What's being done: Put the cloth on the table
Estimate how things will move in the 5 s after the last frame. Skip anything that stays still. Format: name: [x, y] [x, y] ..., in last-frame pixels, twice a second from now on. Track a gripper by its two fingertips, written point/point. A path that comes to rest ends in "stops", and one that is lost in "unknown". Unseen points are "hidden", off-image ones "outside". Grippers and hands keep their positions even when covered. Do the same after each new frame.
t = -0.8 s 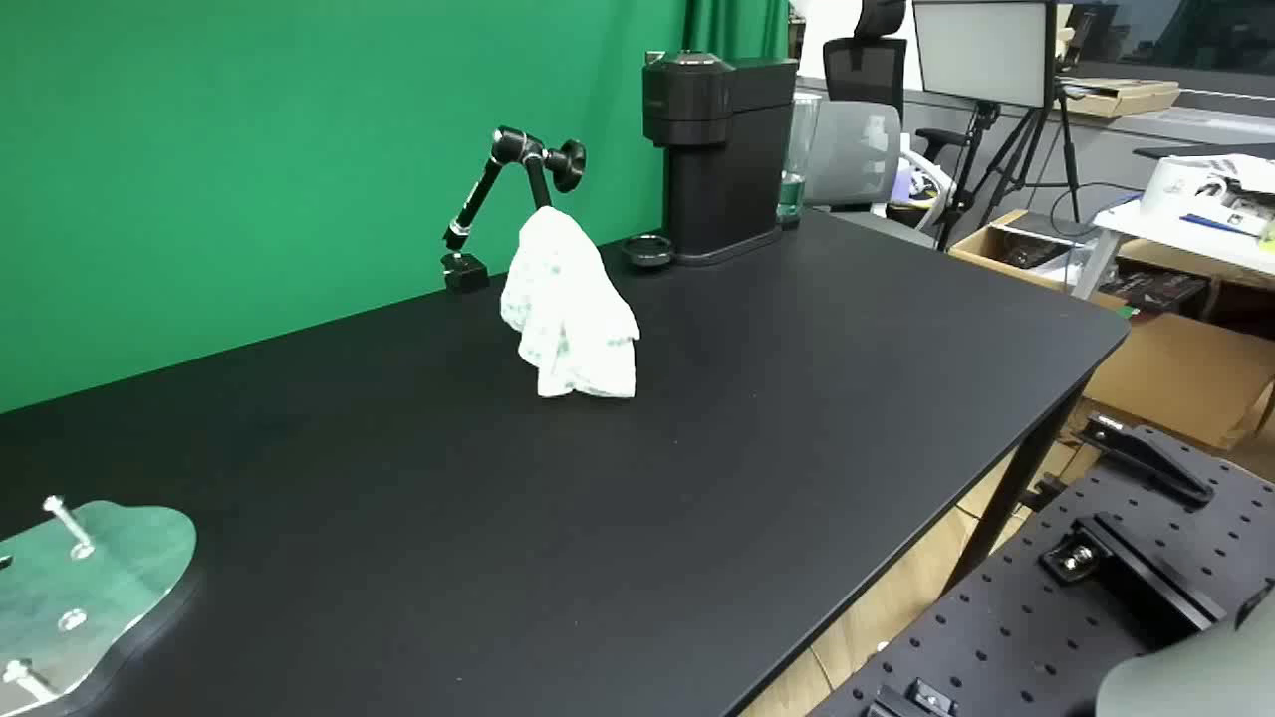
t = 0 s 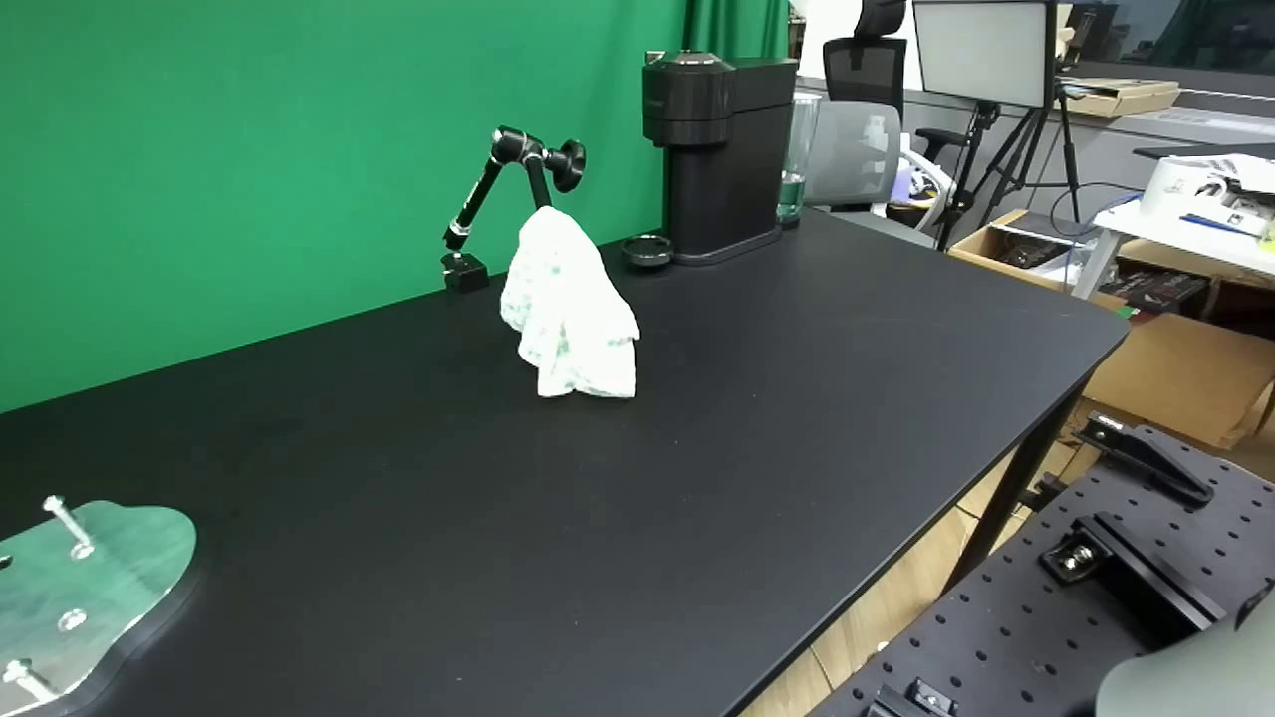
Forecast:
white cloth: [568, 313] [568, 313] [568, 313] [568, 313] [568, 313] [566, 313] [562, 314] [573, 314] [613, 310] [653, 306] [678, 314]
black robot gripper: outside outside outside [627, 235]/[664, 194] [595, 252]/[631, 215] [573, 263]/[604, 234] [572, 262]/[588, 248] [586, 259]/[592, 255] [631, 252]/[637, 248] [675, 246]/[681, 242] [697, 243]/[716, 237]

